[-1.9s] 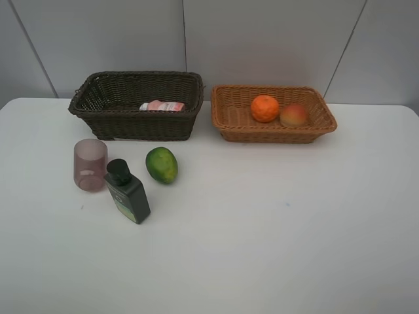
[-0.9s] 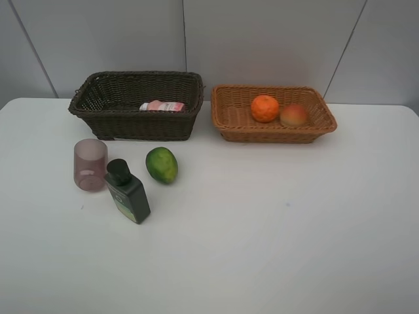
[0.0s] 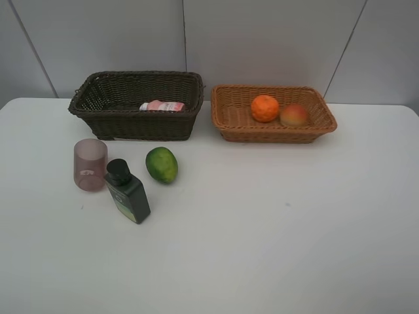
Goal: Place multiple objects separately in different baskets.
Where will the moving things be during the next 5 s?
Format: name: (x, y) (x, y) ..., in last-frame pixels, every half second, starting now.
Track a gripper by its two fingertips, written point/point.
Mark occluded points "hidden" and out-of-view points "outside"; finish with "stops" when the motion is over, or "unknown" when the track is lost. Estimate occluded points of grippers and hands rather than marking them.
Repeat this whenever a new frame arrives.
gripper: outside (12, 144)/(67, 137) (31, 151)/(80, 142) (49, 158)/(94, 147) (67, 165)/(107, 152) (72, 167)/(111, 155) (77, 170)/(115, 158) (79, 172)/(118, 159) (82, 170)/(117, 159) (80, 171)/(117, 159) (75, 161)/(113, 152)

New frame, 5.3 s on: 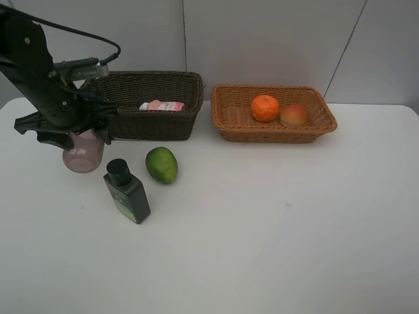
translucent pink cup: (84, 149) (81, 86) (101, 52) (112, 76) (119, 89) (125, 93) (130, 96) (130, 96) (130, 96) (130, 96) hidden
gripper: (70, 150)/(109, 144) (70, 83)/(108, 82) (92, 50)/(120, 52) (104, 79)/(130, 79) (112, 93)/(136, 92) (113, 94)/(139, 94) (109, 85)/(136, 86) (100, 65)/(121, 73) (102, 99)/(114, 114) (117, 112)/(123, 136) (134, 123)/(103, 161)

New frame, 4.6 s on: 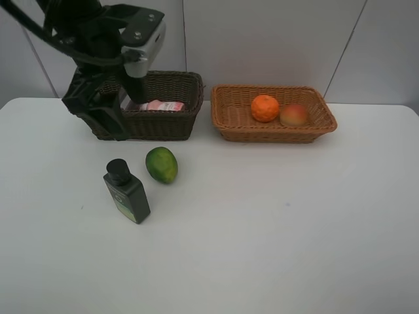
gripper: (122, 114)/(126, 140) (136, 125)/(99, 166) (138, 142)/(93, 177) (143, 154)/(100, 186) (144, 164)/(102, 195) (149, 170)/(109, 200) (150, 175)/(110, 204) (150, 178)/(111, 207) (150, 177)/(112, 207) (147, 178)/(114, 205) (138, 182)/(118, 198)

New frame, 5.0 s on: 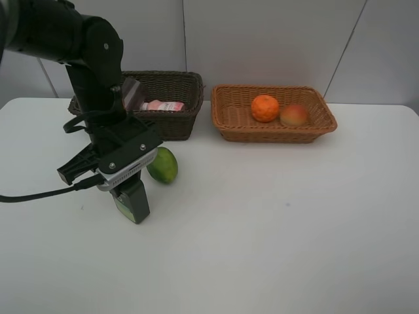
dark green bottle: (126, 192) (126, 192) (126, 192) (121, 147) (116, 109) (106, 94) (97, 79) (99, 84) (102, 91) stops
gripper: (138, 182)/(118, 198) (138, 182)/(118, 198) (138, 182)/(117, 198) (121, 139)/(122, 147) (107, 104)/(124, 105) (98, 92)/(115, 92) (90, 81)/(106, 79) (92, 86)/(109, 83) (89, 88)/(114, 86) (80, 79)/(120, 77) (83, 82)/(128, 77)

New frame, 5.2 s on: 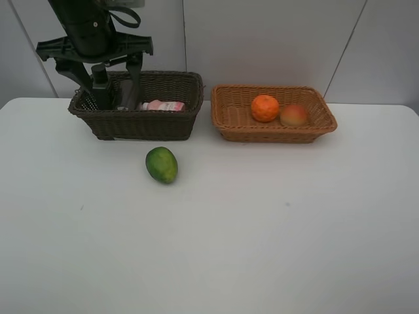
gripper: (90, 92)/(136, 86) (119, 115)/(171, 111) (122, 120)/(174, 116) (133, 136)/(181, 133) (144, 153)/(189, 151) (144, 159)/(187, 155) (141, 160)/(183, 156) (138, 162)/(180, 157) (138, 165)/(179, 160) (138, 169)/(179, 163) (139, 173)/(179, 167)

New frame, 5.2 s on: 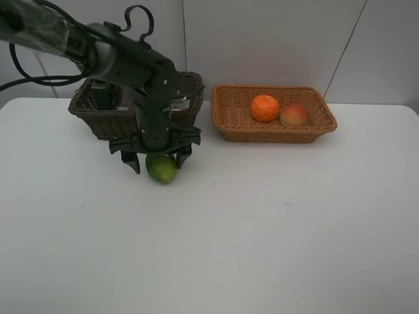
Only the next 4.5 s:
green mango: (162, 165) (162, 165) (164, 166) (166, 167) (166, 167) (169, 161) (194, 137) (220, 113) (246, 89) (243, 96)
gripper: (139, 174)/(179, 169) (140, 176)/(180, 172) (146, 177)/(182, 173) (151, 177)/(183, 173) (151, 178)/(183, 173) (154, 171)/(188, 166) (181, 147)/(212, 144) (210, 123)/(237, 121) (239, 98)/(262, 99) (236, 106)/(258, 107)

